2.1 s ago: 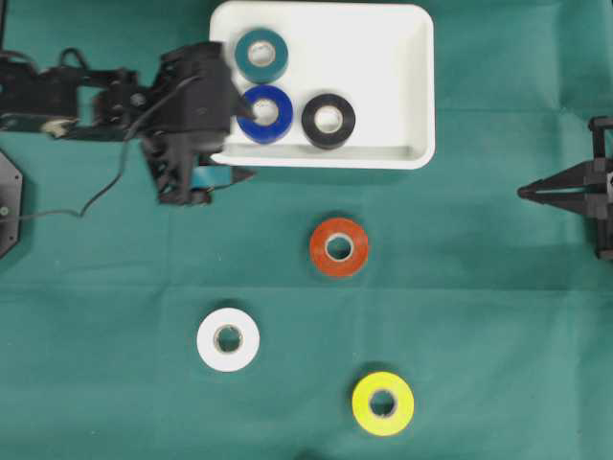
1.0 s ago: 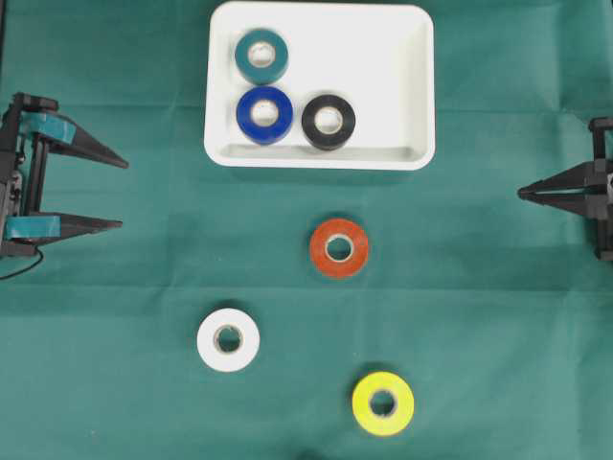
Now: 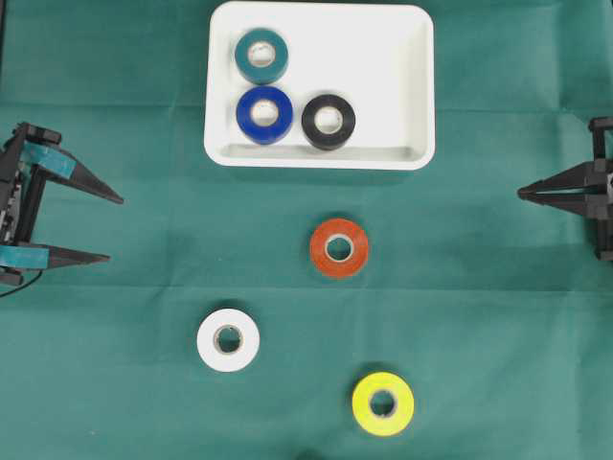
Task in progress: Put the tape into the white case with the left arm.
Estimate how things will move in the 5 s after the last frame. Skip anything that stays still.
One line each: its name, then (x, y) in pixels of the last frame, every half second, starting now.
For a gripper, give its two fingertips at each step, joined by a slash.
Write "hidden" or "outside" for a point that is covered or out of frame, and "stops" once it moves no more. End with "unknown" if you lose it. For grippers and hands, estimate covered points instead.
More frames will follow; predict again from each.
white tape roll: (228, 339) (228, 339) (228, 339) (228, 339) (228, 339) (228, 339) (228, 339) (226, 339) (224, 338) (222, 342) (240, 286)
robot's left gripper: (118, 197)/(101, 260) (117, 205)/(98, 267) (137, 230)/(115, 291) (200, 260)/(178, 318) (232, 274)/(210, 330) (240, 290)/(218, 344) (248, 297)/(226, 348) (255, 300)/(232, 348) (247, 317)/(240, 332) (238, 317)/(230, 334) (252, 265)/(246, 283)

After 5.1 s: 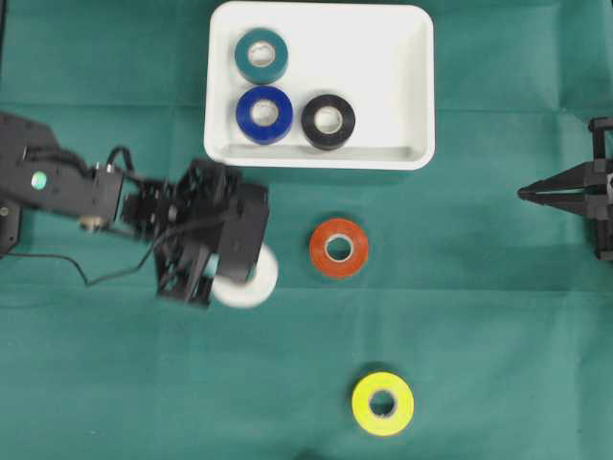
white tape roll: (244, 274) (279, 176) (295, 138) (311, 99) (320, 75) (321, 68) stops
robot's left gripper: (257, 245)/(252, 262) (285, 142)/(285, 159) (319, 72)/(321, 89) (325, 49)/(327, 65) (322, 20)/(329, 82) (288, 43)/(293, 107) (235, 88)/(238, 156) (184, 119)/(184, 189) (166, 134)/(163, 203) (162, 191)/(145, 259) (155, 221)/(132, 287)

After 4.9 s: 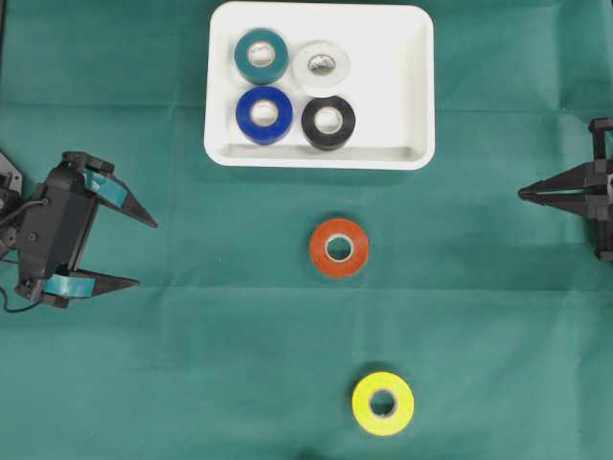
red tape roll: (338, 247) (338, 247) (338, 247) (338, 247) (338, 247) (338, 247) (338, 247) (338, 247) (338, 249) (337, 245) (351, 204)
robot's left gripper: (155, 221)/(131, 287) (157, 221)/(134, 287) (190, 218)/(169, 284) (248, 226)/(229, 291) (308, 238)/(289, 302) (339, 247)/(320, 310) (342, 247)/(325, 307) (346, 249)/(330, 306) (342, 265)/(337, 281) (340, 262)/(336, 278) (352, 214)/(348, 232)

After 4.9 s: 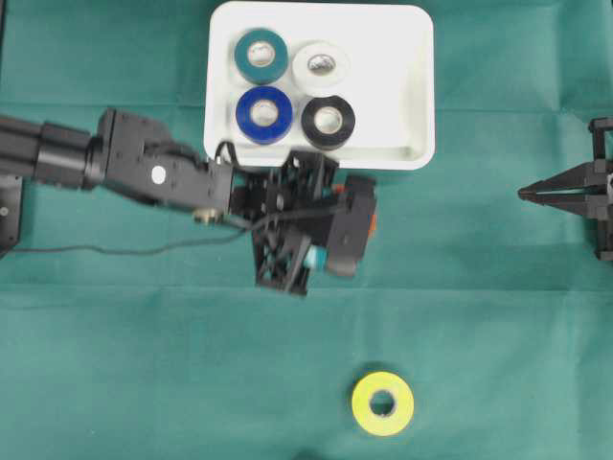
red tape roll: (346, 217) (371, 152) (385, 119) (385, 115) (382, 106) stops
robot's left gripper: (349, 236)/(344, 253) (377, 157)/(374, 174) (397, 131)/(395, 148) (399, 108)/(391, 168) (369, 123)/(360, 182) (285, 152)/(273, 214) (209, 168)/(198, 232) (137, 179)/(123, 244) (121, 198)/(102, 262) (122, 217)/(100, 278) (211, 255)/(188, 315)

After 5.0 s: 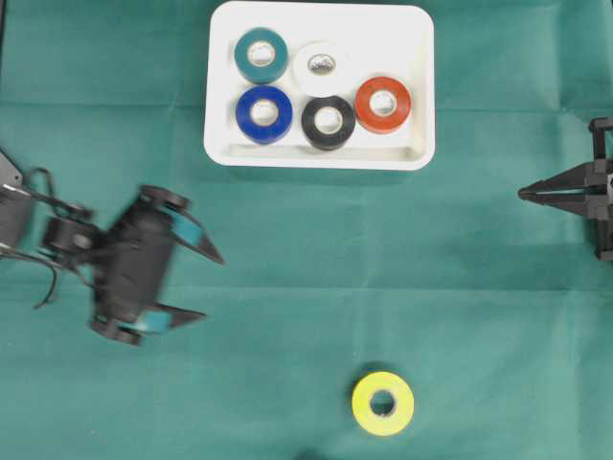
yellow tape roll: (382, 403) (382, 403) (382, 403) (382, 403) (380, 398) (378, 389) (377, 357) (386, 235) (376, 128) (366, 84) (379, 68)
robot's left gripper: (217, 258)/(194, 317) (306, 310)/(282, 368) (372, 342)/(353, 400) (406, 359)/(392, 419) (399, 358)/(386, 414) (394, 376)/(390, 393) (396, 348)/(392, 366) (404, 206)/(403, 224) (386, 95)/(387, 113) (374, 52)/(375, 69) (371, 26)/(377, 88)

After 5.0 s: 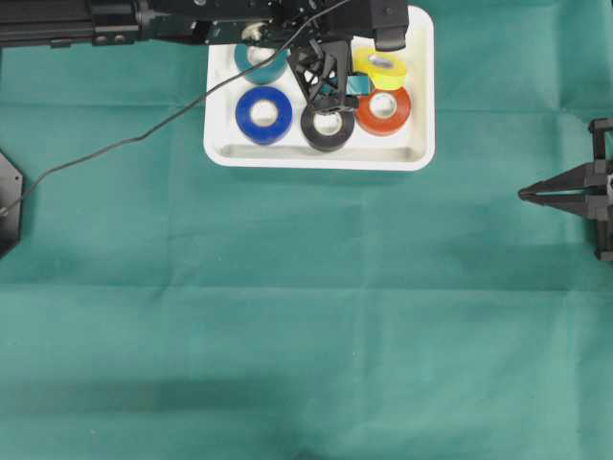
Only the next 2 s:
yellow tape roll: (379, 68) (383, 53) stops
robot's left gripper: (371, 26)/(377, 88) (349, 40)/(354, 104) (296, 88)/(300, 157) (218, 109)/(221, 181) (148, 130)/(145, 203)

